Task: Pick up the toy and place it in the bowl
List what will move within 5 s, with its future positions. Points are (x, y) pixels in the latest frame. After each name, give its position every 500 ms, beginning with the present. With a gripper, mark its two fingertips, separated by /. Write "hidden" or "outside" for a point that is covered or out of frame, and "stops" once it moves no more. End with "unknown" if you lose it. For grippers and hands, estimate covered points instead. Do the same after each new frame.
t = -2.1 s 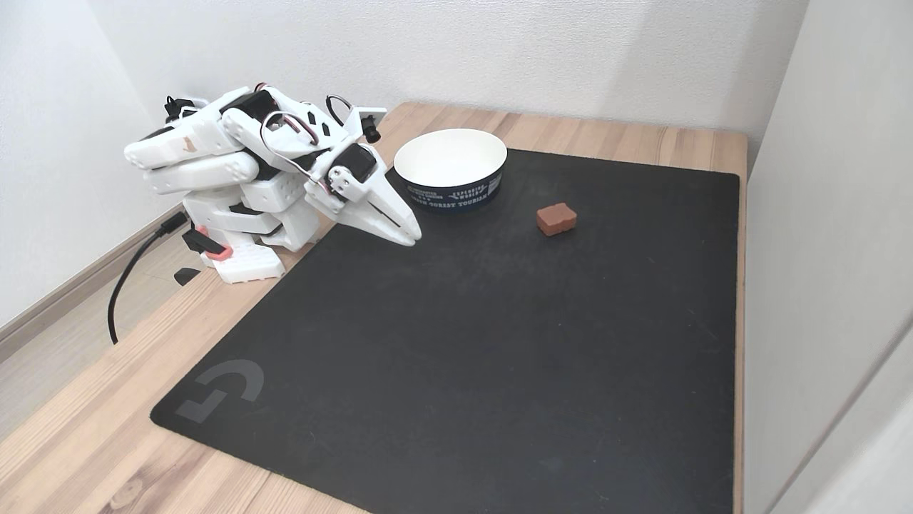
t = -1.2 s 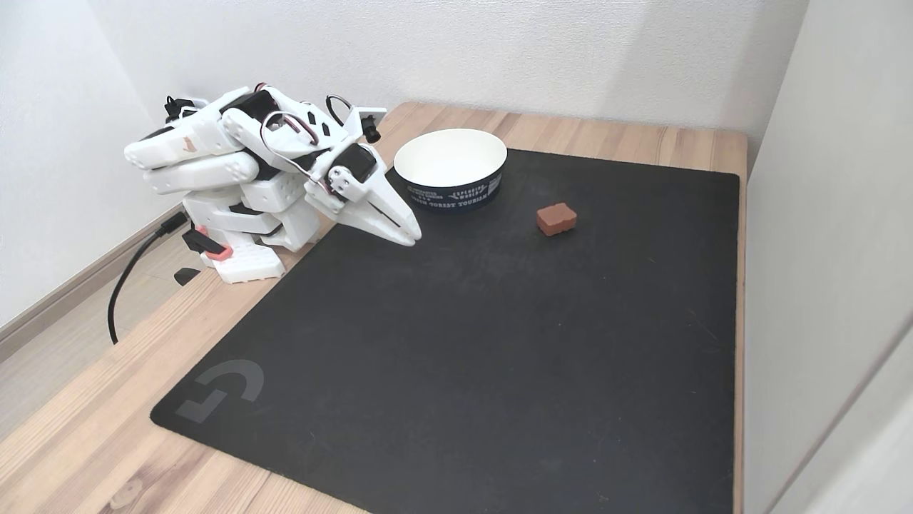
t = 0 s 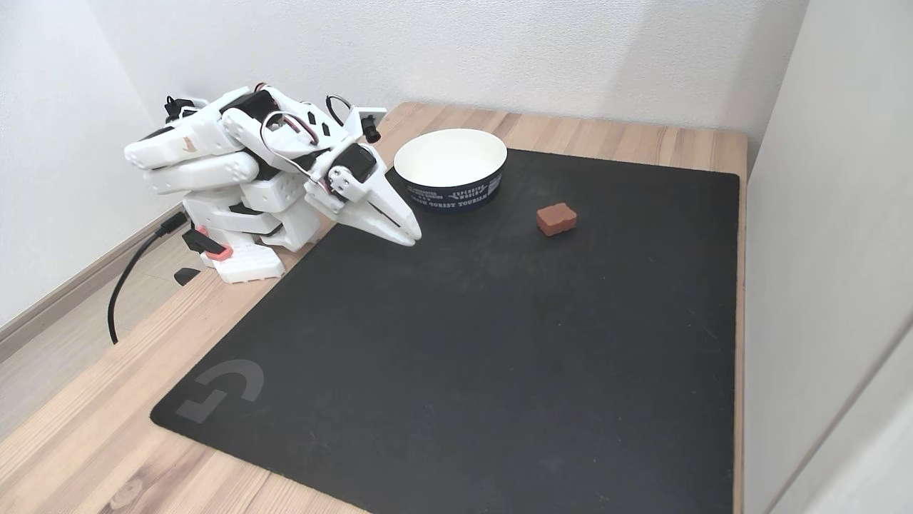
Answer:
gripper: (415, 243)/(415, 243) (415, 243)/(415, 243) (415, 244)/(415, 244) (415, 245)/(415, 244) (414, 220)/(414, 220) (483, 165)/(483, 165) (530, 161)/(531, 161) (556, 190)/(556, 189) (556, 202)/(556, 202) stops

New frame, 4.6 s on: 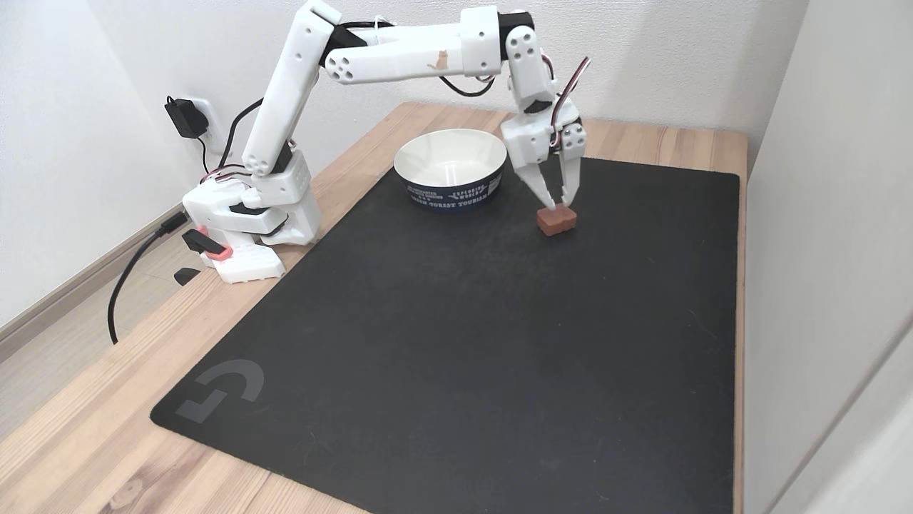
brown toy block: (556, 218) (556, 218) (556, 218) (556, 218) (556, 218) (554, 220) (550, 222) (569, 184) (540, 98) (487, 123) (458, 166)
gripper: (558, 210)/(558, 210) (557, 205)/(558, 205) (528, 213)/(557, 201) (532, 215)/(568, 199) (530, 223)/(565, 209) (527, 244)/(563, 232) (530, 247)/(543, 243) (550, 220)/(558, 217) (549, 97)/(557, 90) (463, 145)/(470, 140) (443, 172)/(451, 168)

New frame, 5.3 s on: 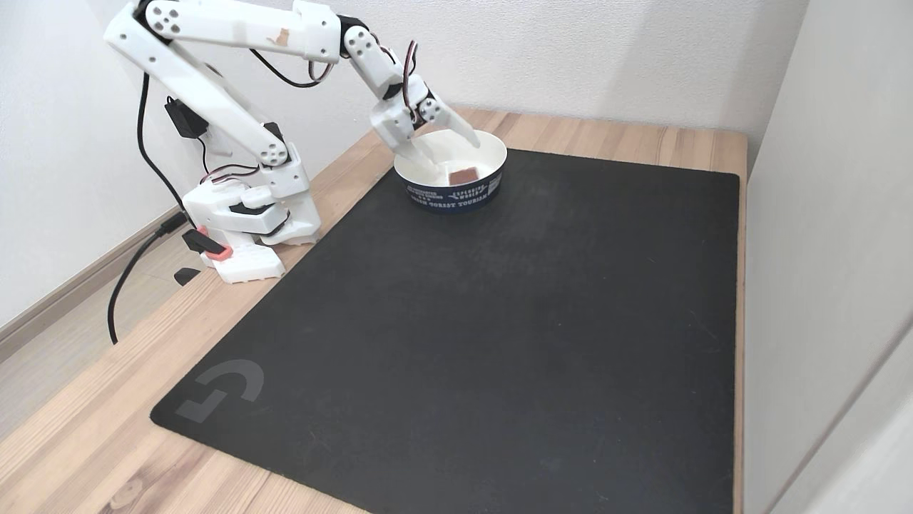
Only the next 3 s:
gripper: (444, 173)/(466, 158) (456, 128)/(457, 127) (439, 158)/(440, 157) (426, 231)/(426, 231) (419, 241)/(419, 241) stops

